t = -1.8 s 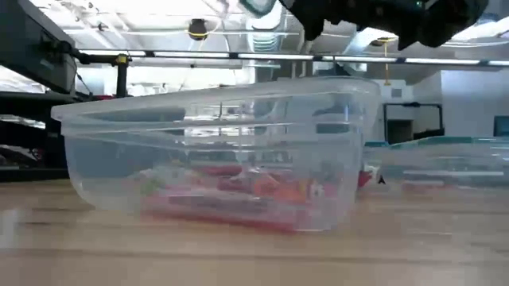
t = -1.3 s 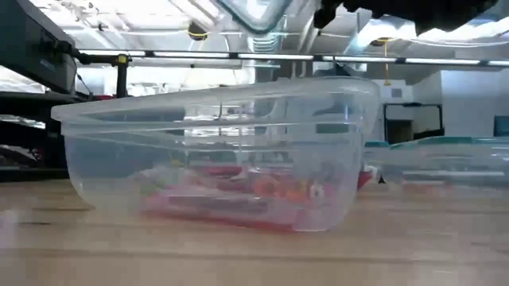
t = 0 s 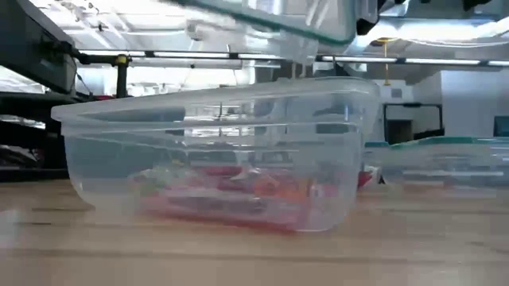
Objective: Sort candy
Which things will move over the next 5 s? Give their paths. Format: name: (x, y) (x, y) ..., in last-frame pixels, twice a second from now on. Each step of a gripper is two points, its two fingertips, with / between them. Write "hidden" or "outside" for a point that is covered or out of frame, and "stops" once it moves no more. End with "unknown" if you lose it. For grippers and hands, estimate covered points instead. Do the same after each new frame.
clear lid with teal rim: (258, 12) (256, 15) (256, 16) (260, 16) (271, 12) (283, 4) hidden hidden hidden hidden (222, 41)
robot's left gripper: outside outside outside outside outside outside outside outside outside (105, 9)/(105, 9) (97, 38)/(97, 38)
robot's right gripper: outside outside outside outside (369, 9)/(357, 27) outside/(372, 27) outside outside outside outside (400, 28)/(400, 30)

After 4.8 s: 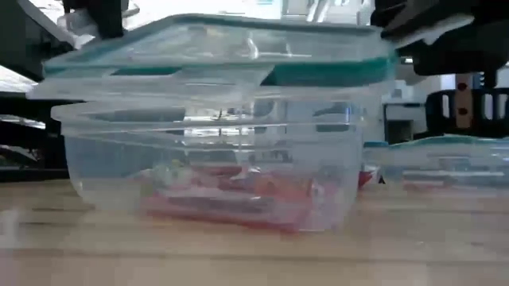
clear lid with teal rim: (219, 54) (223, 44) (219, 82) (237, 65) (262, 46) (235, 79) (235, 65) (223, 95) (218, 105) (215, 112) (212, 121)
robot's left gripper: (96, 42)/(96, 42) (100, 29)/(100, 29) (93, 41)/(93, 41) outside outside (142, 22)/(142, 22) (145, 26)/(145, 25) (129, 59)/(129, 59) (129, 76)/(131, 70) (71, 121)/(77, 105) (21, 128)/(22, 110)
robot's right gripper: (399, 38)/(399, 39) (400, 20)/(400, 22) (399, 36)/(405, 73) outside outside outside outside outside outside outside (375, 48)/(363, 72)

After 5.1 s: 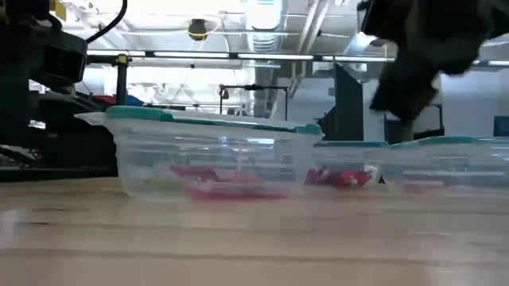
clear plastic container with candy: (213, 159) (209, 159) (203, 159) (202, 159) (202, 159) (212, 159) (165, 156) (166, 156) (181, 156) (207, 156) (208, 156)
clear lid with teal rim: (212, 122) (208, 123) (203, 126) (202, 126) (202, 126) (210, 122) (165, 111) (166, 111) (181, 108) (207, 103) (209, 102)
robot's left gripper: (22, 125)/(23, 107) (18, 125)/(19, 107) (20, 124)/(20, 106) (123, 11)/outside (165, 94)/(169, 85) (152, 140)/(155, 135) (160, 78)/(161, 68) (78, 104)/(74, 101) (88, 112)/(85, 110) (90, 102)/(87, 97) (72, 110)/(68, 106)
robot's right gripper: (379, 86)/(369, 107) (312, 135)/(315, 149) (298, 131)/(302, 142) (296, 62)/(295, 73) (233, 97)/(236, 102) (237, 139)/(240, 143) (223, 36)/(224, 46) (152, 93)/(161, 99) (166, 138)/(173, 141) (187, 100)/(191, 105) (152, 113)/(161, 120)

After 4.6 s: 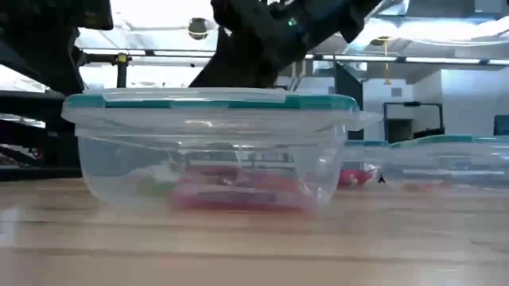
clear plastic container with candy: (212, 156) (208, 156) (204, 156) (215, 154) (229, 151) (243, 149) (268, 156) (277, 157) (252, 157) (236, 147) (219, 137)
clear lid with teal rim: (212, 102) (208, 102) (205, 102) (215, 102) (228, 103) (241, 103) (268, 111) (277, 113) (250, 109) (238, 99) (224, 88)
robot's left gripper: (90, 99)/(87, 93) (67, 114)/(62, 109) (86, 114)/(79, 110) (111, 138)/(104, 135) (148, 149)/(144, 146) (169, 149)/(167, 146) (137, 138)/(133, 135) (237, 34)/(238, 23) (242, 134)/(244, 131) (274, 90)/(275, 83) (324, 137)/(329, 133)
robot's right gripper: (185, 97)/(191, 104) (150, 115)/(159, 122) (147, 124)/(157, 130) (148, 125)/(158, 131) (147, 138)/(157, 142) (143, 152)/(151, 155) (172, 110)/(176, 116) (316, 70)/(314, 76) (377, 144)/(374, 148) (344, 128)/(342, 135) (346, 166)/(344, 169)

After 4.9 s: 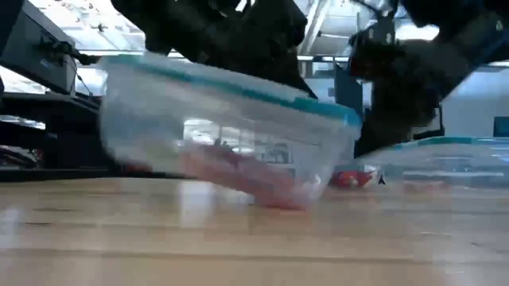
clear plastic container with candy: (225, 137) (192, 140) (160, 144) (127, 147) (118, 147) (109, 147) (262, 150) (378, 151) (371, 150) (354, 147) (351, 146)
clear lid with teal rim: (231, 89) (196, 86) (162, 83) (127, 79) (118, 79) (109, 78) (262, 87) (378, 91) (371, 90) (354, 87) (351, 85)
robot's left gripper: (328, 129)/(333, 123) (321, 140)/(325, 137) (336, 154)/(340, 151) (338, 134)/(342, 128) (219, 41)/(218, 31) (108, 124)/(109, 119) (140, 120)/(138, 105) (190, 134)/(188, 123) (220, 133)/(221, 118) (184, 164)/(184, 151) (196, 105)/(196, 88)
robot's right gripper: (341, 156)/(340, 160) (329, 153)/(328, 158) (323, 159)/(320, 161) (325, 142)/(322, 145) outside/(282, 18) (196, 105)/(202, 114) (264, 98)/(265, 102) (284, 107)/(279, 115) (282, 115)/(274, 121) (254, 141)/(246, 145) (255, 144)/(247, 148)

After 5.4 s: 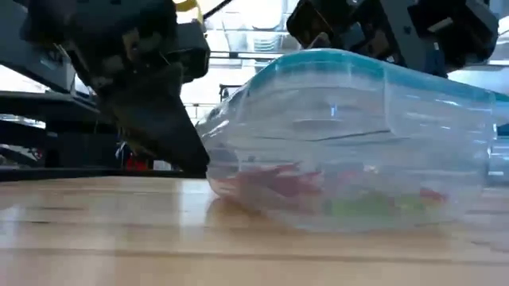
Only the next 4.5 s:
clear plastic container with candy: (352, 146) (370, 147) (382, 146) (371, 145) (320, 140) (269, 135) (266, 129) (276, 123) (294, 124) (309, 125)
clear lid with teal rim: (352, 85) (371, 74) (383, 78) (373, 77) (324, 74) (274, 71) (272, 64) (283, 57) (300, 54) (314, 55)
robot's left gripper: (225, 147)/(229, 137) (243, 151)/(249, 143) (204, 73)/(206, 62) (310, 106)/(318, 95) (299, 88)/(303, 77) (330, 152)/(338, 149) (331, 162)/(339, 159) (341, 157)/(349, 153) stops
robot's right gripper: (252, 152)/(245, 155) (247, 151)/(242, 153) (304, 47)/(295, 56) (467, 129)/(453, 134) (400, 143)/(390, 149) (366, 165)/(358, 168) (343, 159)/(337, 162) (345, 166)/(337, 166) (364, 173)/(355, 173) (391, 174)/(381, 174)

